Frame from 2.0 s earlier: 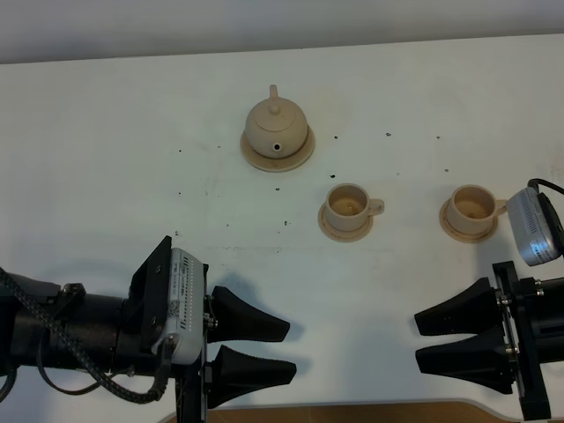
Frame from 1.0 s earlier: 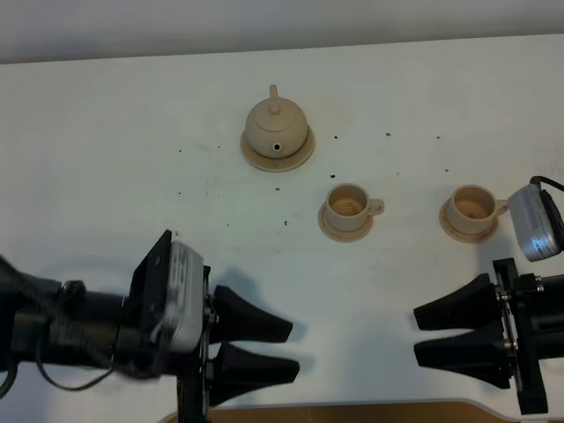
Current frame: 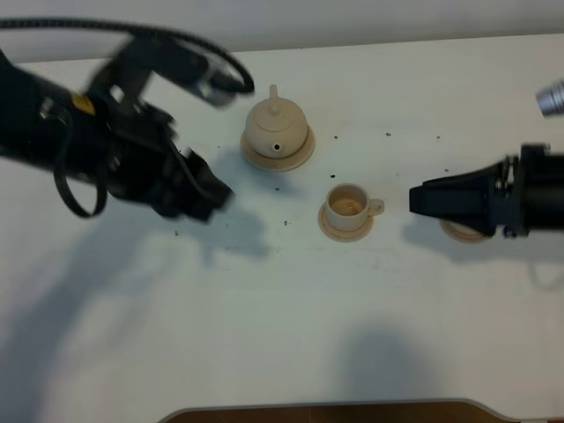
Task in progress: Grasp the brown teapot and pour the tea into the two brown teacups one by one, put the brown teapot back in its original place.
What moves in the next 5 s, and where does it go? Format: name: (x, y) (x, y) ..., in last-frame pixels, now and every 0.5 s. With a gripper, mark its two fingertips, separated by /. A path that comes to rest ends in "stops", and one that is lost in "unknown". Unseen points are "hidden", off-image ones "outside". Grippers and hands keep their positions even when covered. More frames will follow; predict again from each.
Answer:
left gripper: (224, 185)/(228, 199) (205, 153)/(211, 165) (236, 128)/(244, 137) (241, 118)/(248, 127) (245, 107)/(253, 117) (252, 118)/(260, 128) (264, 93)/(274, 101) (271, 83)/(286, 86) (275, 83)/(296, 79) (279, 84)/(305, 76) (269, 87)/(295, 79)
right gripper: (422, 189)/(411, 201) (502, 195)/(501, 207) outside outside outside outside outside outside outside outside outside

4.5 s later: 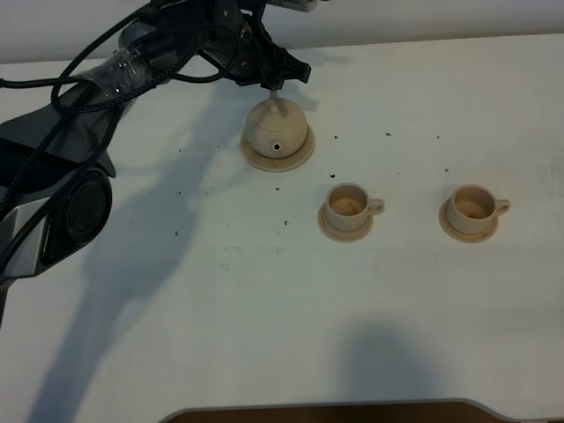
brown teapot: (276, 126) (276, 122) (277, 117) (278, 113) stops
large round brown saucer: (278, 145) (279, 138) (280, 132) (282, 125) stops
left gripper: (279, 85)/(305, 76) (269, 87)/(295, 79) (259, 90)/(285, 82) (250, 92)/(275, 84) (233, 104)/(257, 98) (217, 113)/(239, 112) (211, 110)/(224, 124) (233, 112)/(246, 128) (233, 115)/(245, 135) (240, 113)/(250, 133) (243, 113)/(251, 129)

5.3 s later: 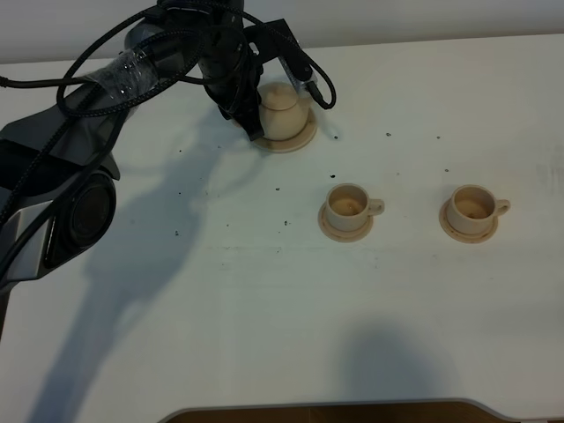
brown teapot: (279, 112) (280, 111) (280, 111) (280, 113) (280, 114) (280, 115) (280, 110) (285, 102) (333, 107) (382, 112) (407, 126)
left gripper: (244, 114)/(251, 127) (244, 114)/(250, 125) (244, 115)/(249, 124) (244, 115)/(249, 124) (244, 115)/(249, 123) (244, 115)/(249, 123) (243, 110)/(249, 118) (249, 101)/(254, 109) (296, 102)/(300, 111) (344, 104)/(348, 113) (368, 113)/(370, 122)

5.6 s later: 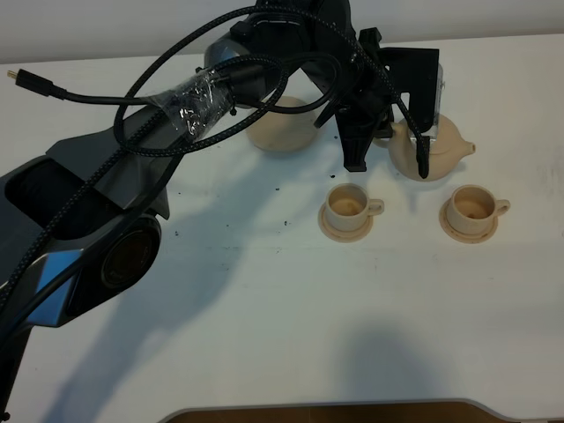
brown teapot: (426, 147) (426, 159) (427, 168) (426, 169) (424, 167) (425, 165) (426, 163) (428, 161) (432, 159) (436, 157) (442, 158)
left gripper: (386, 129)/(386, 137) (387, 137)/(387, 146) (390, 144)/(390, 151) (392, 143)/(391, 151) (392, 140)/(390, 148) (396, 136)/(393, 143) (400, 133)/(397, 139) (404, 129)/(400, 136) (410, 126)/(406, 132) (416, 123)/(412, 129) (423, 122)/(420, 128)

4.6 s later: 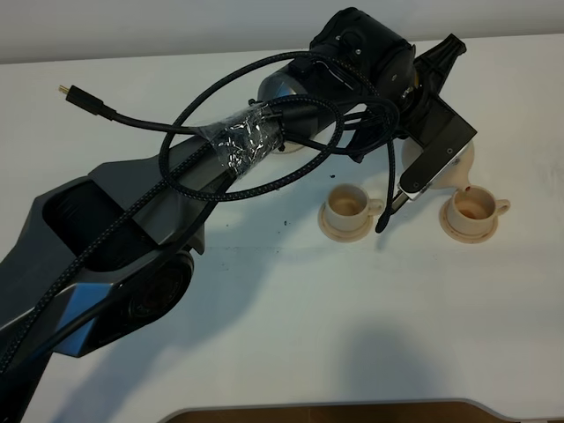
brown teapot: (437, 157) (443, 157) (448, 148) (448, 141) (451, 136) (453, 133) (457, 130) (460, 130) (462, 128) (461, 131) (451, 143)
left gripper: (417, 123)/(413, 129) (425, 121)/(421, 127) (430, 113)/(426, 118) (431, 106)/(427, 111) (436, 101)/(431, 106) (440, 97)/(435, 102) (444, 94)/(439, 98) (448, 93)/(443, 98) (450, 92)/(445, 96) (447, 95)/(442, 100) (433, 108)/(429, 113)

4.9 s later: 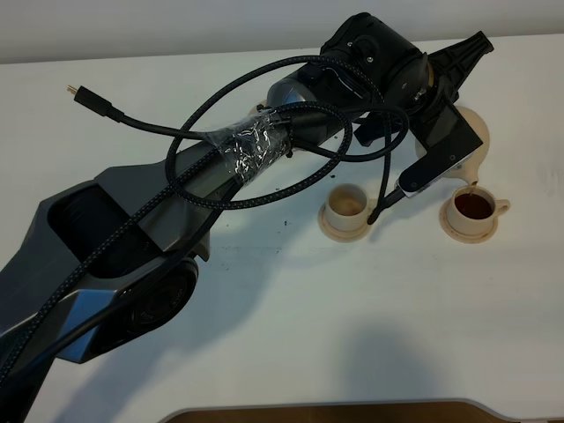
brown teapot: (452, 143) (443, 141) (435, 167) (437, 177) (441, 199) (428, 192) (378, 156) (310, 166) (304, 167) (298, 168) (297, 164)
left gripper: (435, 108)/(431, 113) (420, 110)/(416, 116) (403, 140)/(401, 147) (401, 158)/(401, 166) (405, 181)/(405, 189) (393, 174)/(393, 183) (342, 141)/(344, 150) (274, 153)/(276, 162) (269, 149)/(270, 158) (265, 145)/(263, 153) (265, 139)/(262, 146)

